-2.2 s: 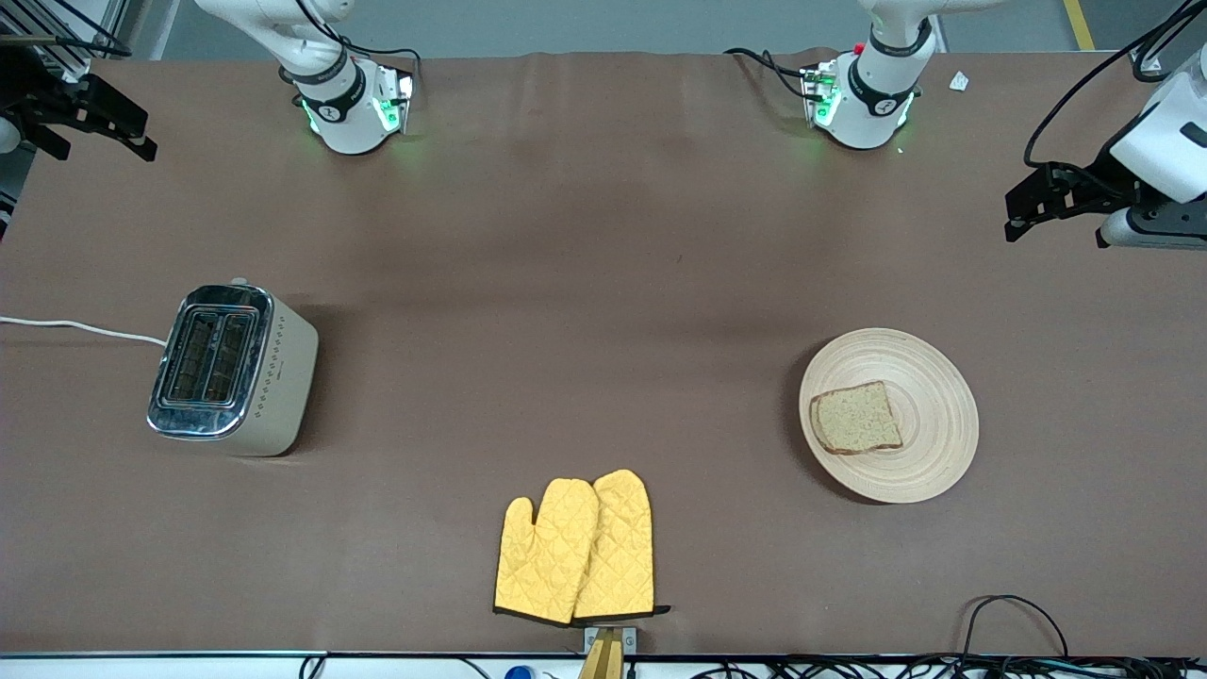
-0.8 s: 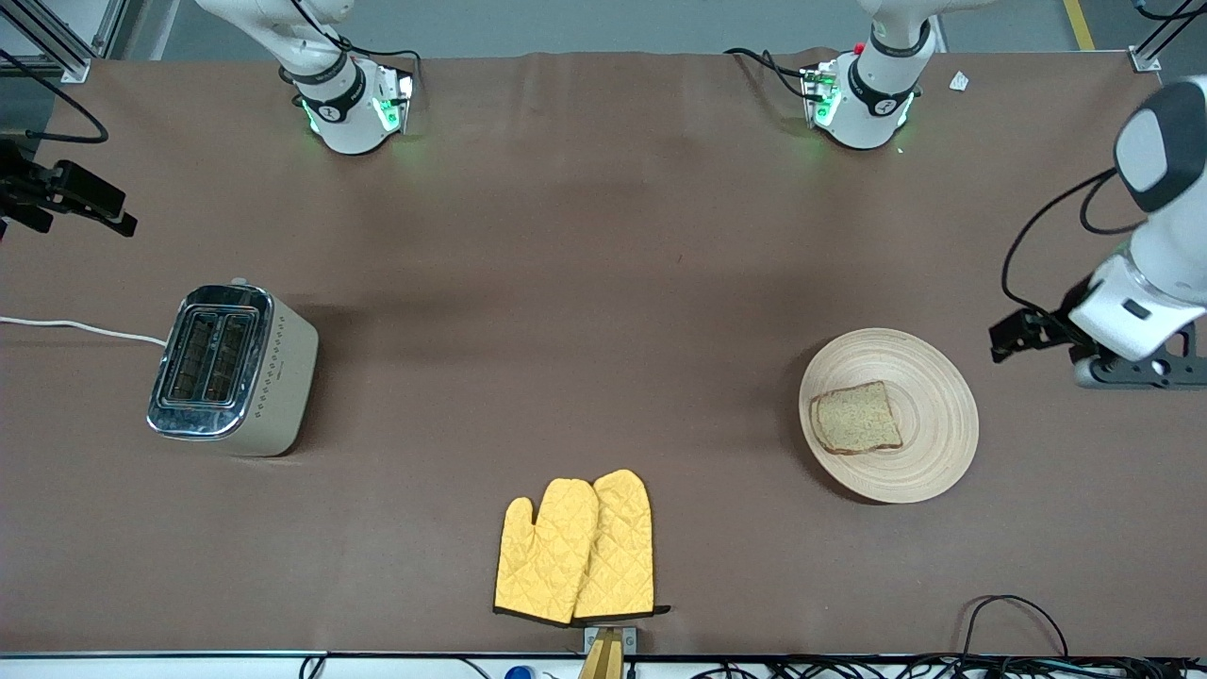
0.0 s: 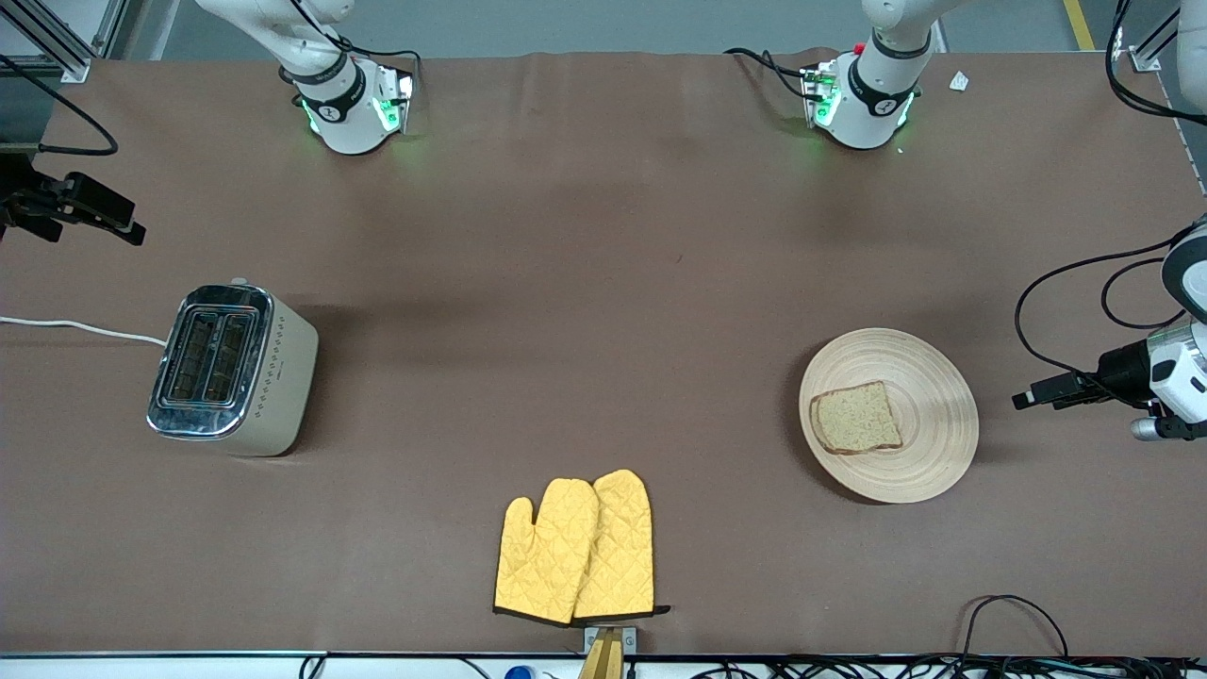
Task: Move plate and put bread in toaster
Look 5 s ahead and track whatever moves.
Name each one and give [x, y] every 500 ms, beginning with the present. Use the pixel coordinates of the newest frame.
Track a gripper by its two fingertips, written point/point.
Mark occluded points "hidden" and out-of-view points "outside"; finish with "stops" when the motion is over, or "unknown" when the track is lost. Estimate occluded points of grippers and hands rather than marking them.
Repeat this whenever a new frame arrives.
round wooden plate: [888, 415] [888, 415] [888, 415] [888, 415] [872, 414] [822, 409] [695, 404] [560, 389] [510, 381] [487, 378] [487, 379]
slice of bread: [856, 417] [856, 417] [856, 417] [856, 417] [839, 416] [785, 411] [658, 405] [528, 390] [479, 383] [455, 380] [456, 381]
robot's left gripper: [1017, 405]/[1052, 405] [990, 404]/[1007, 404] [982, 405]/[991, 408] [966, 411]/[971, 415] [956, 414]/[957, 415] [906, 416]/[907, 416] [780, 418]/[782, 419] [620, 399]/[623, 400] [571, 389]/[574, 391] [553, 382]/[560, 384] [574, 411]/[597, 416]
robot's right gripper: [63, 235]/[140, 238] [65, 234]/[142, 237] [67, 233]/[144, 236] [68, 231]/[145, 233] [68, 231]/[145, 233] [68, 231]/[145, 233] [72, 231]/[148, 233] [150, 282]/[217, 280] [223, 333]/[280, 334] [305, 351]/[358, 357] [343, 378]/[394, 382]

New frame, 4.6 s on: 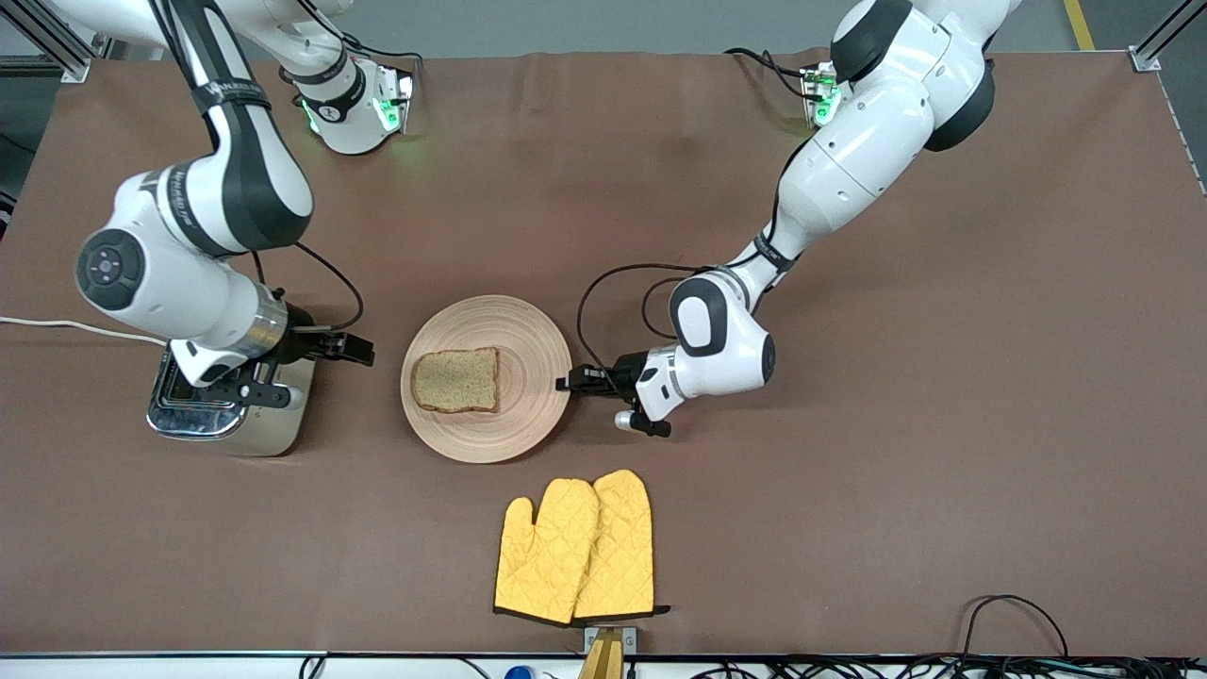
slice of bread: [456, 381] [456, 381] [456, 381] [456, 381] [457, 381] [458, 381] [459, 381] [455, 381] [443, 380] [409, 365] [304, 340]
robot's left gripper: [554, 385]/[562, 387] [585, 419]/[610, 424] [688, 451]/[728, 447] [884, 408]/[943, 405] [1056, 318]/[1133, 308] [1092, 223]/[1182, 215] [1075, 211]/[1165, 205] [1063, 229]/[1149, 225] stops
robot's right gripper: [315, 354]/[369, 359] [352, 381]/[403, 385] [374, 390]/[425, 390] [386, 383]/[433, 383] [397, 378]/[438, 377] [406, 376]/[437, 375] [414, 378]/[432, 378] [421, 379]/[423, 379] [419, 376]/[421, 376] [369, 354]/[371, 354] [244, 313]/[247, 313]

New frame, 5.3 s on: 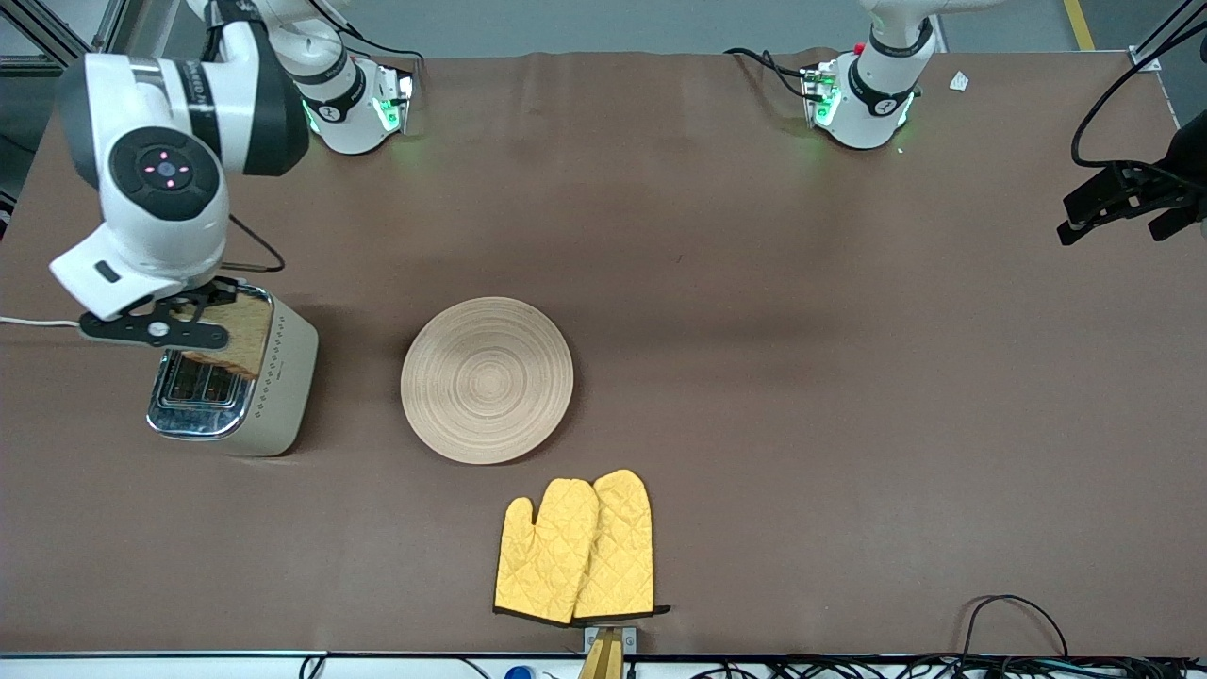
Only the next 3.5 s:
slice of bread: [228, 332] [207, 341] hidden hidden hidden hidden [215, 364] [215, 364]
robot's left gripper: [1065, 237]/[1149, 234] [1065, 243]/[1149, 239] [1081, 252]/[1164, 246] [1072, 242]/[1154, 236] [1031, 238]/[1114, 238] [1012, 244]/[1093, 245] stops
robot's right gripper: [165, 304]/[168, 304] [129, 316]/[132, 317] [154, 324]/[156, 325] [181, 335]/[184, 336] [158, 332]/[210, 351] [129, 312]/[200, 344] [54, 258]/[135, 280] [5, 236]/[91, 243]

